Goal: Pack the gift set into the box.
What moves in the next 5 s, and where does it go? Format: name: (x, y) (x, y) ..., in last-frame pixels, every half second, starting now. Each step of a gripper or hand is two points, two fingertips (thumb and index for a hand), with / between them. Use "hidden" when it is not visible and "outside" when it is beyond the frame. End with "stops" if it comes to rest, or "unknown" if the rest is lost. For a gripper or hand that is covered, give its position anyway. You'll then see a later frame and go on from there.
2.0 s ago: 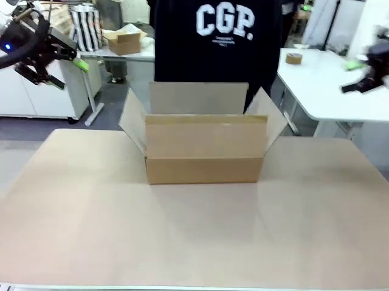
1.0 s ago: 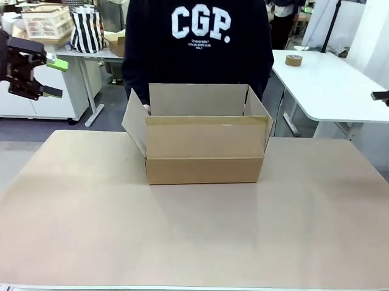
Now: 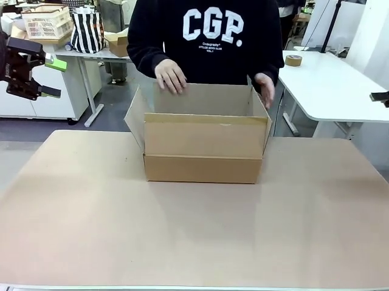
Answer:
brown cardboard box: (201, 135) (201, 138) (202, 141) (202, 142) (203, 143) (203, 143) (203, 146) (203, 149) stops
hand on the left: (185, 79)/(185, 88) (189, 110)/(187, 120) (174, 122)/(170, 133) (162, 120)/(157, 130) (162, 116)/(154, 125) (161, 113)/(151, 120) (177, 105)/(169, 111) (188, 104)/(185, 110) (186, 126)/(187, 137) (193, 134)/(189, 154) (193, 133)/(195, 150)
hand on the right: (257, 80)/(267, 105) (238, 90)/(257, 101) (226, 102)/(238, 113) (227, 109)/(234, 122) (235, 112)/(244, 121) (243, 115)/(254, 121) (226, 115)/(233, 123) (211, 115)/(216, 124) (206, 118)/(212, 126) (191, 124)/(199, 129) (188, 121)/(193, 127)

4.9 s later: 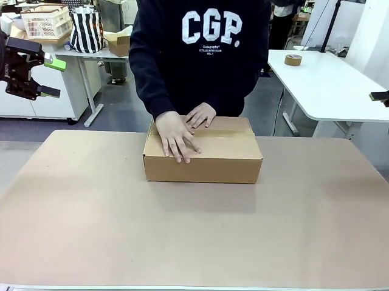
brown cardboard box: (202, 150) (202, 155) (201, 159) (196, 159) stops
hand on the left: (194, 133)/(200, 152) (192, 130)/(177, 145) (190, 126)/(160, 139) (191, 120)/(164, 133) (189, 122)/(166, 133) (184, 120)/(167, 131) stops
hand on the right: (185, 121)/(188, 126) (198, 123)/(212, 132) (208, 124)/(230, 137) (212, 123)/(228, 136) (214, 126)/(227, 137) (213, 127)/(229, 139) (214, 127)/(229, 139) (215, 127)/(228, 138) (215, 127)/(229, 138) (215, 127)/(231, 139) (216, 127)/(234, 140)
robot's left gripper: (64, 69)/(59, 92) (64, 69)/(59, 92) (64, 69)/(59, 92) (64, 69)/(59, 92) (64, 69)/(59, 92) (64, 69)/(59, 92) (64, 69)/(59, 92) (64, 69)/(59, 92) (73, 63)/(66, 80) (114, 17)/(96, 14) (129, 30)/(115, 18)
robot's right gripper: (373, 98)/outside (373, 98)/outside (373, 98)/outside (373, 98)/outside (373, 98)/outside (373, 98)/outside (373, 98)/outside (373, 98)/outside (362, 92)/(384, 64) (312, 65)/(331, 62) (303, 62)/(315, 73)

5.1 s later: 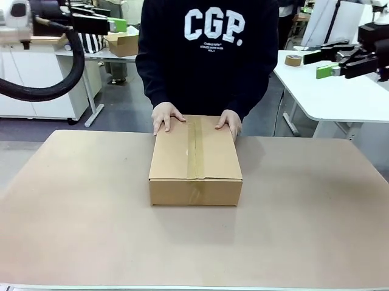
robot's left gripper: (126, 26)/(111, 14) (160, 91)/(160, 74) (176, 132)/(175, 117) (178, 135)/(177, 118) (178, 154)/(179, 135) (174, 161)/(175, 144) stops
robot's right gripper: (303, 62)/(315, 73) (258, 68)/(264, 83) (219, 120)/(226, 135) (217, 120)/(222, 135) (212, 130)/(213, 145) (214, 137)/(216, 152) (220, 137)/(222, 152) (215, 140)/(219, 155) (211, 141)/(215, 156) stops

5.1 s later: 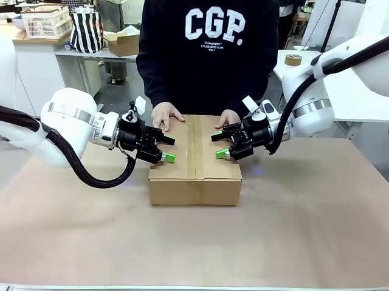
brown tape roll: (293, 59) (293, 59) (293, 59) (293, 59) (293, 59) (269, 59) (246, 59) (222, 59) (218, 66) (213, 73) (206, 80)
hand on the left: (184, 121)/(167, 131) (184, 121)/(167, 131) (220, 119)/(213, 126) outside (250, 116)/(244, 124) (238, 95)/(234, 104) (226, 75)/(225, 84) (214, 54)/(215, 64) (211, 54)/(218, 55) (208, 64)/(217, 63) (204, 82)/(214, 82)
hand on the right: (216, 127)/(233, 139) (216, 127)/(233, 139) (242, 115)/(247, 119) (255, 76)/(258, 80) (287, 62)/(295, 57) (268, 56)/(274, 57) (250, 50)/(252, 58) (232, 44)/(231, 58) (221, 52)/(217, 61) (212, 59)/(210, 68) (204, 65)/(208, 76)

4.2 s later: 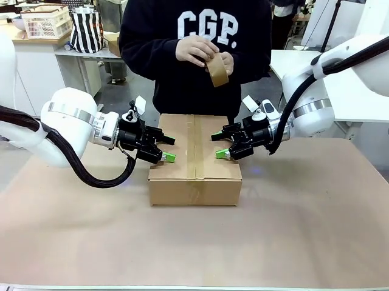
brown tape roll: (216, 69) (210, 76) (203, 83) (197, 90) (195, 99) (194, 105) (196, 107) (196, 109) (196, 110) (196, 110) (196, 106)
hand on the left: (210, 53)/(219, 51) (206, 72)/(216, 71) (203, 90)/(213, 90) (199, 108)/(210, 110) (194, 122)/(203, 126) (196, 172)/(204, 178) (196, 192)/(203, 199) (197, 196)/(201, 205) (199, 198)/(199, 209) (203, 179)/(198, 194) (204, 122)/(206, 138)
hand on the right: (216, 55)/(211, 62) (208, 61)/(209, 71) (201, 67)/(207, 79) (193, 73)/(205, 88) (190, 86)/(201, 95) (189, 92)/(199, 101) (193, 97)/(202, 105) (193, 100)/(203, 108) (193, 102)/(203, 110) (192, 99)/(202, 108) (191, 94)/(201, 103)

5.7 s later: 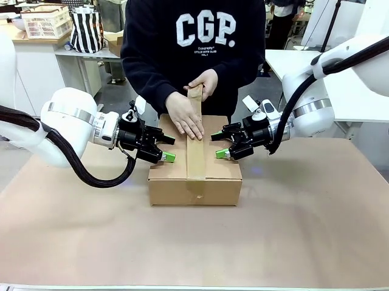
brown tape roll: (195, 99) (194, 105) (194, 114) (194, 119) (194, 122) hidden hidden hidden hidden hidden hidden
hand on the left: (201, 122)/(203, 135) (201, 122)/(204, 133) (199, 126)/(204, 136) (199, 117)/(201, 129) (198, 114)/(200, 126) (196, 116)/(200, 126) (195, 117)/(200, 127) (196, 117)/(200, 126) outside outside outside
hand on the right: (190, 85)/(201, 94) (189, 96)/(199, 102) (191, 108)/(199, 115) (192, 111)/(200, 119) (191, 111)/(200, 121) (192, 112)/(205, 121) (196, 113)/(211, 122) (201, 113)/(218, 122) outside outside outside

